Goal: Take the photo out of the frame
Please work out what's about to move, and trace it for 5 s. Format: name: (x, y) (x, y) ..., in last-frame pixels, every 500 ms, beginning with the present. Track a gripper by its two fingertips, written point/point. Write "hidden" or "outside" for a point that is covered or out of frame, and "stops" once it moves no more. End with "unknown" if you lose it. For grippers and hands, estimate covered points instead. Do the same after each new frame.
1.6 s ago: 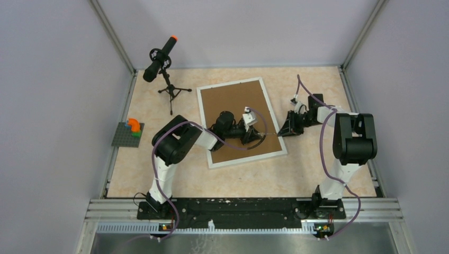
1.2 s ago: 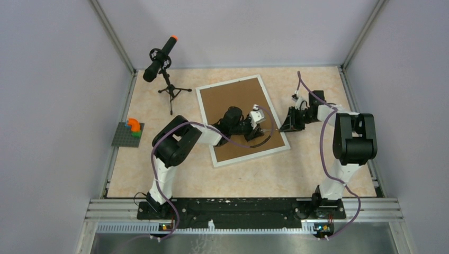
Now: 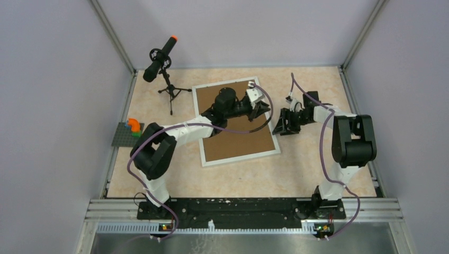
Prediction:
thin clear screwdriver: (267, 109) (259, 112) (251, 114) (240, 116) (211, 118) (176, 141) (172, 147) (177, 149) stops
robot's left gripper: (270, 107)/(271, 109) (256, 111)/(257, 112) (251, 111)/(252, 113) (242, 113)/(243, 114) (215, 115)/(216, 116) (183, 139)/(185, 140) (175, 145)/(180, 147) (176, 133)/(189, 141) (234, 124)/(238, 143) (267, 147)/(268, 158) (268, 149)/(269, 159)
robot's right gripper: (273, 133)/(280, 134) (267, 132)/(275, 132) (271, 132)/(272, 132) (268, 132)/(273, 133) (267, 126)/(276, 124) (267, 125)/(276, 122) (269, 124)/(279, 121) (269, 112)/(283, 107) (281, 101)/(296, 100) (286, 107)/(300, 110) (288, 110)/(301, 116)

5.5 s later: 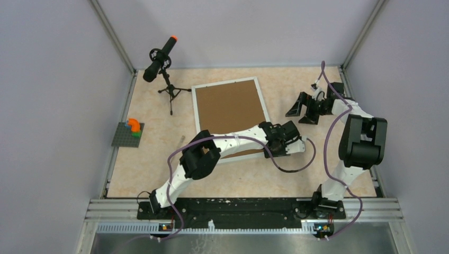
white picture frame: (232, 120) (231, 119) (231, 119) (231, 119) (232, 118) (237, 115) (233, 116) (232, 115) (232, 116) (232, 112) (230, 107)
brown backing board: (232, 120) (231, 119) (231, 119) (231, 119) (232, 118) (237, 115) (233, 116) (232, 115) (232, 116) (232, 112) (230, 107)
robot's left gripper: (268, 150)/(268, 156) (267, 154)/(267, 154) (270, 146)/(271, 150) (249, 148)/(251, 159) (239, 153)/(240, 160) (251, 151)/(251, 151) (253, 148)/(253, 148) (249, 136)/(253, 150) (245, 144)/(248, 160) (250, 140)/(250, 144) (249, 142)/(250, 148)
robot's right gripper: (286, 115)/(298, 121) (282, 127)/(292, 135) (274, 133)/(280, 142) (274, 134)/(280, 144) (274, 134)/(280, 144) (274, 135)/(280, 144) (270, 143)/(272, 147) (271, 143)/(272, 145) (270, 141)/(271, 144) (270, 135)/(270, 142) (266, 128)/(268, 135)

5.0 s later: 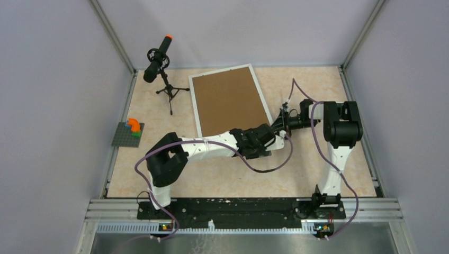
white picture frame: (229, 107) (229, 106) (229, 104) (228, 105) (228, 107) (230, 111) (237, 114) (250, 113) (264, 106) (279, 73) (273, 78)
brown backing board: (229, 107) (229, 106) (229, 104) (228, 105) (228, 107) (230, 111) (237, 114) (250, 113) (263, 106) (275, 75) hidden
robot's left gripper: (248, 136)/(252, 151) (247, 126)/(251, 143) (248, 129)/(248, 135) (245, 131)/(245, 138) (246, 134)/(246, 141) (247, 138)/(247, 145) (255, 133)/(257, 155) (230, 99)/(242, 118) (216, 100)/(230, 116) (209, 98)/(225, 111) (200, 81)/(217, 91)
robot's right gripper: (266, 132)/(268, 137) (267, 136)/(268, 138) (267, 134)/(268, 140) (268, 116)/(271, 127) (254, 110)/(256, 120) (251, 116)/(251, 119) (257, 121)/(258, 123) (270, 114)/(272, 116) (282, 107)/(285, 107) (293, 84)/(297, 82) (285, 86)/(288, 82)

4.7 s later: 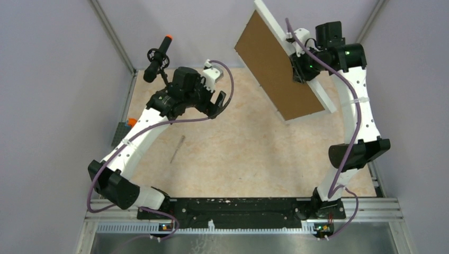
white picture frame: (283, 63) (264, 92) (248, 116) (247, 120) (246, 121) (245, 117) (248, 115) (250, 116) (249, 118) (248, 119) (248, 124)
robot's left gripper: (206, 97)/(222, 109) (194, 73)/(213, 84) (183, 62)/(203, 71) (186, 72)/(205, 80) (189, 83)/(207, 92) (188, 86)/(205, 95) (188, 89)/(206, 98) (188, 94)/(205, 103) (187, 95)/(205, 104) (186, 106)/(202, 112) (195, 141)/(209, 141)
robot's right gripper: (294, 78)/(298, 75) (278, 96)/(280, 91) (260, 127)/(261, 122) (259, 137)/(259, 134) (260, 148)/(260, 144) (253, 145)/(254, 141) (250, 141)/(251, 137) (243, 145)/(251, 131) (223, 157)/(236, 143) (251, 101)/(265, 92) (263, 101)/(275, 96)

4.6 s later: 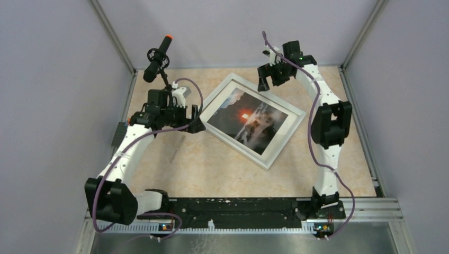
white picture frame: (248, 119) (247, 126) (246, 131) (239, 134) (237, 134) (238, 134) (239, 130) (240, 124) stops
sunset photo: (248, 120) (247, 126) (246, 132) (238, 137) (237, 138) (236, 138) (237, 136) stops
white mat border: (248, 120) (247, 126) (246, 132) (238, 138) (236, 139) (236, 139) (237, 136) (238, 133) stops
robot's left gripper: (190, 124)/(205, 128) (198, 145)/(211, 144) (204, 143)/(217, 141) (208, 121)/(221, 121) (206, 125)/(220, 126) (204, 134)/(210, 135) (205, 133)/(209, 134) (206, 128)/(210, 129) (203, 122)/(216, 125) (224, 133)/(226, 152) (240, 151)/(238, 170)
robot's right gripper: (258, 91)/(271, 84) (262, 104)/(274, 99) (266, 119)/(277, 115) (266, 140)/(277, 143) (268, 144)/(277, 146) (275, 142)/(277, 142) (276, 136)/(278, 136) (276, 129)/(278, 129) (271, 119)/(281, 119) (272, 126)/(286, 124) (276, 137)/(289, 137)

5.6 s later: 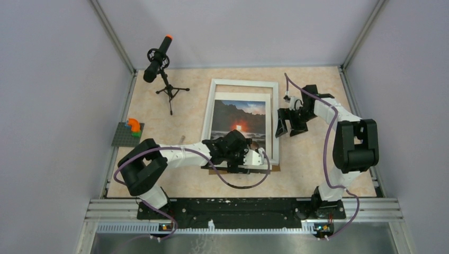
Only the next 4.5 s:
robot's left gripper: (242, 148)/(241, 167) (245, 143)/(245, 160) (243, 144)/(244, 158) (236, 166)/(235, 176) (253, 174)/(251, 183) (264, 172)/(263, 177) (264, 170)/(264, 173) (263, 170)/(263, 170) stops
robot's right gripper: (277, 136)/(290, 135) (277, 137)/(290, 137) (276, 137)/(288, 137) (275, 142)/(284, 141) (274, 142)/(282, 142) (274, 142)/(282, 142) (275, 143)/(283, 142) (276, 143)/(283, 142) (276, 144)/(283, 143) (280, 145)/(288, 137)

